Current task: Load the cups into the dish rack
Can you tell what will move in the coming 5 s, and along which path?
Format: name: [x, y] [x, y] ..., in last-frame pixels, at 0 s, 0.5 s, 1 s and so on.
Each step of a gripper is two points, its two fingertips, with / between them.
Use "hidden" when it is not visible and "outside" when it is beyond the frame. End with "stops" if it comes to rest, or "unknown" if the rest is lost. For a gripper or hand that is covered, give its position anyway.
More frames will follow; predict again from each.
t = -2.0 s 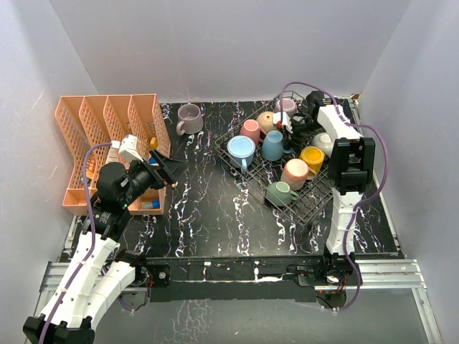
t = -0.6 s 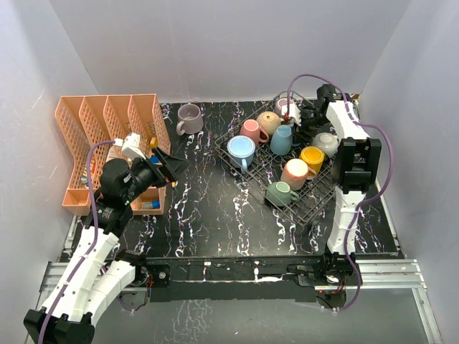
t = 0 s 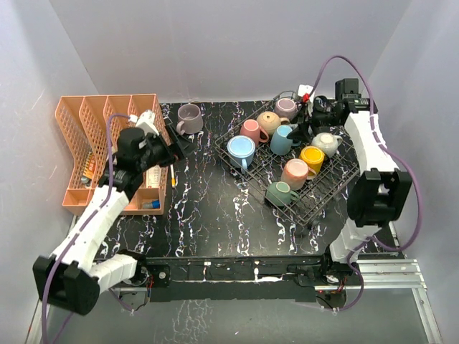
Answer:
large lilac mug: [189, 119] [189, 119] [189, 119] [189, 119] [190, 121] [189, 129] [192, 148] [195, 172] [196, 183] [196, 185] [199, 178]
robot's left gripper: [180, 153]/[196, 146] [183, 129]/[198, 130] [190, 116]/[204, 121] [195, 118]/[202, 120] [194, 119]/[201, 121] [195, 122]/[197, 123] [199, 140]/[200, 141] [201, 171]/[203, 172] [199, 173]/[207, 175] [206, 178]/[208, 178] [205, 173]/[207, 173]
robot's right gripper: [285, 137]/[289, 123] [278, 160]/[281, 145] [280, 164]/[282, 150] [280, 165]/[281, 151] [280, 165]/[281, 150] [280, 166]/[281, 152] [280, 166]/[280, 152] [280, 166]/[280, 152] [280, 168]/[280, 154] [280, 167]/[280, 153] [267, 172]/[266, 158]

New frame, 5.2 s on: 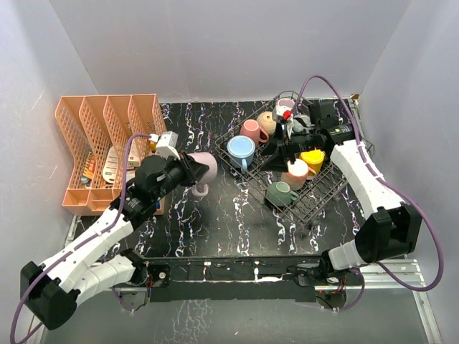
large lilac mug: [202, 171] [218, 139] [225, 113] [236, 106] [241, 107] [245, 108] [250, 113] [259, 119] [267, 125] [269, 140] [269, 148]
robot's left gripper: [205, 165]/[207, 165] [220, 135]/[220, 135] [224, 112]/[224, 113] [233, 107]/[234, 107] [246, 112]/[246, 112] [244, 109]/[244, 110] [246, 119]/[246, 122] [231, 141]/[235, 143] [206, 163]/[215, 164] [199, 171]/[209, 170] [194, 174]/[205, 173]
robot's right gripper: [259, 167]/[260, 154] [258, 155]/[259, 143] [257, 159]/[258, 152] [246, 145]/[245, 140] [240, 133]/[240, 133] [241, 133]/[241, 133] [247, 142]/[247, 142] [257, 142]/[257, 141] [273, 146]/[275, 143] [279, 154]/[280, 150] [282, 155]/[282, 151]

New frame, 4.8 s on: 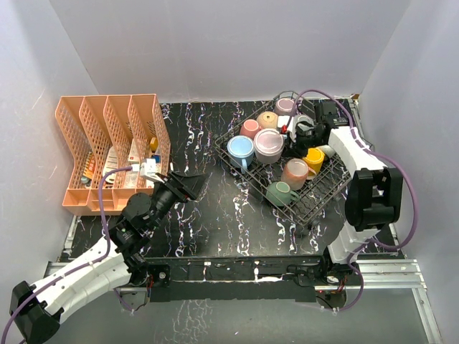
large lilac mug: [269, 145] [269, 153] [265, 154] stops
robot's left gripper: [196, 175]/[206, 174] [193, 173]/[204, 172] [192, 174]/[203, 173] [190, 175]/[202, 173] [189, 176]/[201, 175] [188, 176]/[200, 175] [188, 177]/[199, 176] [189, 177]/[199, 176] [182, 158]/[204, 159] [185, 101]/[216, 106] [189, 93]/[219, 101]
robot's right gripper: [281, 155]/[282, 151] [283, 157]/[282, 153] [279, 156]/[278, 152] [276, 156]/[275, 153] [275, 157]/[274, 153] [275, 157]/[272, 147] [276, 156]/[273, 145] [279, 151]/[277, 139] [280, 133]/[290, 111] [322, 86]/[343, 73] [330, 69]/[346, 60]

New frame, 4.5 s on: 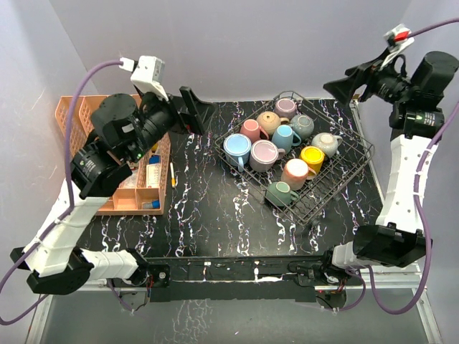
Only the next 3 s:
robot's left gripper: [186, 99]/[216, 105] [189, 93]/[219, 102] [192, 95]/[222, 104] [200, 89]/[226, 95] [197, 90]/[223, 97] stops
robot's right gripper: [323, 84]/[344, 71] [330, 69]/[346, 60] [338, 63]/[355, 60] [344, 62]/[369, 57] [347, 62]/[372, 59] [350, 61]/[375, 60] [353, 60]/[378, 59]

